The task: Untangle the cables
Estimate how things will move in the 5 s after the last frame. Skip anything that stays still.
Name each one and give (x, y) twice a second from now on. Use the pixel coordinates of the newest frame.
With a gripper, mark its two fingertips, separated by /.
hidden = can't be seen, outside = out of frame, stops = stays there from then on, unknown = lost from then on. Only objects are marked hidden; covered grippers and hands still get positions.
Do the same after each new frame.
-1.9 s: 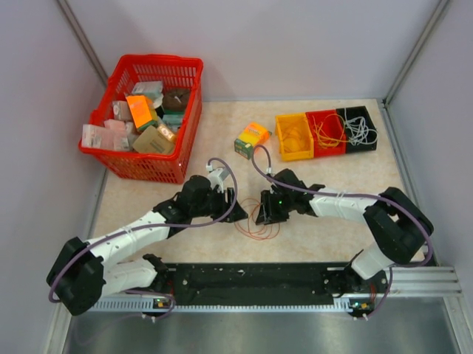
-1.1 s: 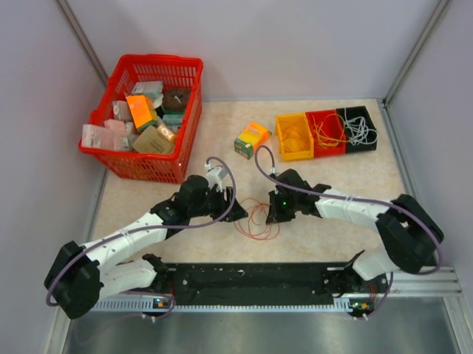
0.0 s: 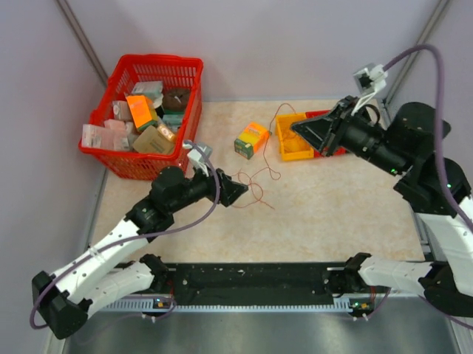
thin orange cable: (271, 153) (303, 175) (335, 196) (309, 196) (303, 198) (307, 203) (311, 208) (313, 211) (313, 211) (313, 211) (311, 214)
thin orange cable: (248, 191) (248, 199) (248, 207) stops
robot's left gripper: (231, 178)/(247, 186) (249, 189)/(262, 192) (247, 195)/(260, 198) (248, 191)/(261, 195) (249, 189)/(261, 194) (254, 196)/(265, 200) (255, 198)/(266, 202) stops
robot's right gripper: (292, 124)/(292, 124) (381, 93)/(381, 93) (376, 101)/(377, 101) (334, 157)/(334, 157) (321, 152)/(322, 152) (307, 205)/(307, 205) (299, 216)/(308, 215) (290, 204)/(312, 203) (286, 211)/(307, 208) (291, 211)/(312, 211) (283, 218)/(303, 214)

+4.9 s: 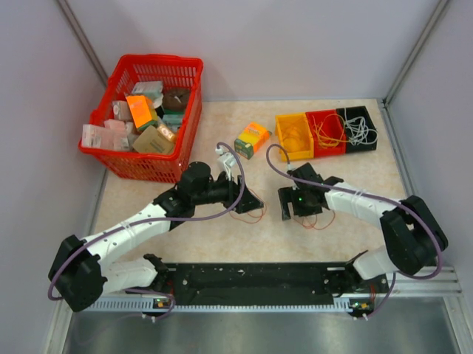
thin orange cable: (313, 214) (302, 216) (299, 201) (298, 140) (295, 135) stops
thin orange cable: (248, 207) (248, 207) (248, 207) (248, 207) (248, 207) (248, 207) (248, 207) (247, 207) (243, 211) (250, 216) (267, 184)
robot's left gripper: (252, 198)/(263, 204) (252, 198)/(262, 204) (251, 199)/(261, 204) (250, 199)/(261, 204) (247, 199)/(259, 205) (243, 198)/(256, 204) (235, 192)/(248, 199) (218, 188)/(231, 196) stops
robot's right gripper: (283, 218)/(304, 214) (289, 215)/(290, 215) (290, 196)/(290, 196) (294, 133)/(294, 133) (285, 122)/(285, 122) (286, 128)/(293, 131) (255, 191)/(271, 186) (248, 212)/(266, 200) (237, 221)/(256, 206) (240, 219)/(245, 215) (257, 201)/(257, 200)

